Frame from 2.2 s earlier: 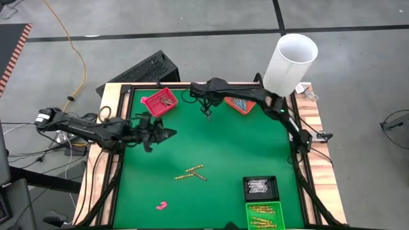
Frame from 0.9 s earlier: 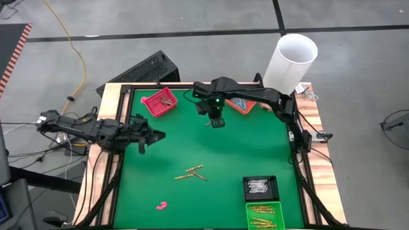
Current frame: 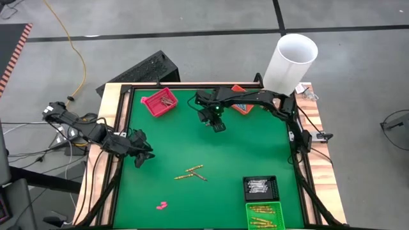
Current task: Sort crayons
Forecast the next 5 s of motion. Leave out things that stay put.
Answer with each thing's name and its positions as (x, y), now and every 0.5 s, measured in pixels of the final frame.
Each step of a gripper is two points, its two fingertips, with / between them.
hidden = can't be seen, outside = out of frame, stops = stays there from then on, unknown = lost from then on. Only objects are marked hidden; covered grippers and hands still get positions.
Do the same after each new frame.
brown crayon: (213, 122) (213, 122) (213, 122) (213, 122) (209, 120) (181, 106) hidden hidden (161, 105) (158, 109) (158, 109)
robot's right gripper: (212, 125)/(209, 119) (212, 124)/(210, 118) (213, 125)/(211, 119) (213, 122)/(212, 121) (211, 121)/(211, 121) (177, 104)/(177, 104) (163, 96)/(163, 96) (160, 96)/(160, 96) (165, 96)/(166, 95) (164, 96)/(165, 94) (167, 79)/(168, 76)

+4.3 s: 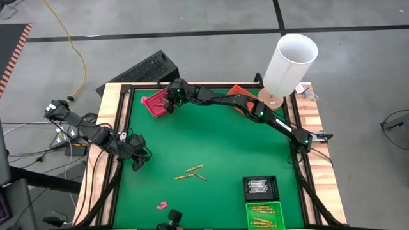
yellow crayon: (194, 168) (194, 168) (194, 168) (194, 168) (194, 168) hidden (194, 168) (194, 168) (194, 168) (194, 167) (194, 157)
robot's right gripper: (165, 96)/(166, 94) (162, 86)/(164, 84) (182, 81)/(183, 78) (203, 132)/(204, 128) (197, 170)/(197, 167) (193, 177)/(193, 173) (205, 170)/(205, 166) (211, 171)/(211, 168) (199, 175)/(200, 172) (196, 179)/(198, 173) (195, 181)/(197, 174)

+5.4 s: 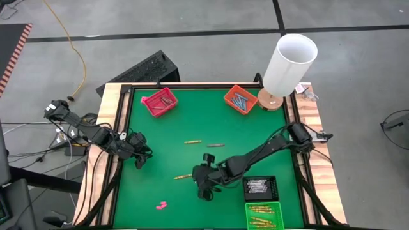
brown crayon: (215, 145) hidden (215, 137) (215, 141) stops
yellow crayon: (193, 142) (192, 129) (191, 120) (190, 116) hidden hidden (191, 110) stops
robot's right gripper: (194, 180)/(195, 173) (193, 144)/(194, 137) (188, 121)/(189, 115) (183, 119)/(185, 113) (188, 120)/(189, 115) (184, 108)/(185, 104) (189, 104)/(190, 100) (194, 111)/(195, 107) (196, 111)/(197, 108) (194, 123)/(195, 120) (194, 106)/(194, 106)

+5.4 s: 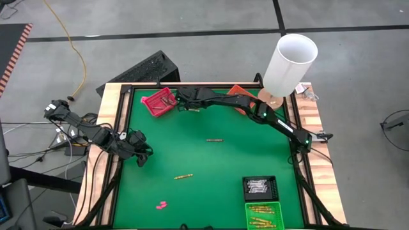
yellow crayon: (191, 110) hidden hidden hidden hidden (161, 123) stops
robot's left gripper: (150, 147)/(153, 152) (150, 147)/(153, 152) (149, 150)/(151, 155) (149, 150)/(151, 155) (148, 151)/(150, 156) (148, 149)/(151, 154) (151, 130)/(151, 130) (159, 131)/(159, 131) (158, 143)/(158, 143) (151, 133)/(151, 133) (150, 126)/(150, 126)
robot's right gripper: (193, 102)/(193, 102) (195, 109)/(195, 109) (192, 126)/(192, 126) (170, 121)/(172, 120) (163, 122)/(169, 119) (164, 126)/(169, 123) (169, 99)/(169, 99) (192, 96)/(192, 96) (177, 115)/(177, 115) (170, 121)/(170, 121) (180, 106)/(180, 106)

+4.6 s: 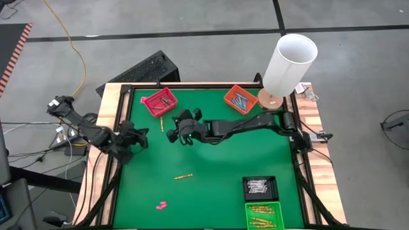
yellow crayon: (162, 124) (162, 124) (162, 124) (162, 124) (169, 128) (176, 128) (181, 128) (185, 128) hidden hidden hidden
robot's left gripper: (149, 129)/(149, 129) (154, 126)/(154, 126) (160, 125)/(160, 125) (161, 124)/(161, 124) (167, 131)/(167, 131) (173, 147)/(173, 147) (166, 151)/(166, 151) (154, 142)/(154, 143) stops
robot's right gripper: (173, 117)/(173, 117) (185, 103)/(185, 103) (194, 107)/(194, 107) (195, 108)/(195, 108) (195, 109)/(195, 109) (197, 108)/(197, 108) (193, 118)/(200, 116) (189, 122)/(196, 119) (187, 125)/(194, 122) (191, 129)/(198, 126) (196, 134)/(199, 132)

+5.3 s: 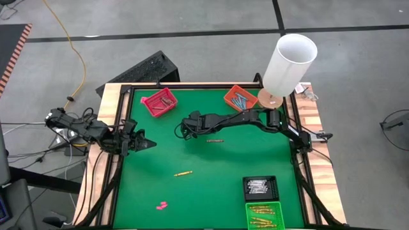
robot's left gripper: (155, 144)/(155, 144) (155, 144)/(155, 144) (155, 144)/(155, 144) (156, 144)/(156, 144) (157, 142)/(157, 142) (157, 141)/(157, 141) (157, 141)/(157, 141) (157, 136)/(157, 136) stops
robot's right gripper: (197, 134)/(197, 134) (193, 133)/(193, 133) (193, 138)/(193, 138) (222, 180)/(222, 180) (254, 220)/(254, 220) (270, 224)/(270, 224) (269, 221)/(269, 221) (267, 220)/(267, 220) (267, 211)/(267, 208) (257, 206)/(259, 199) (227, 156)/(229, 149)

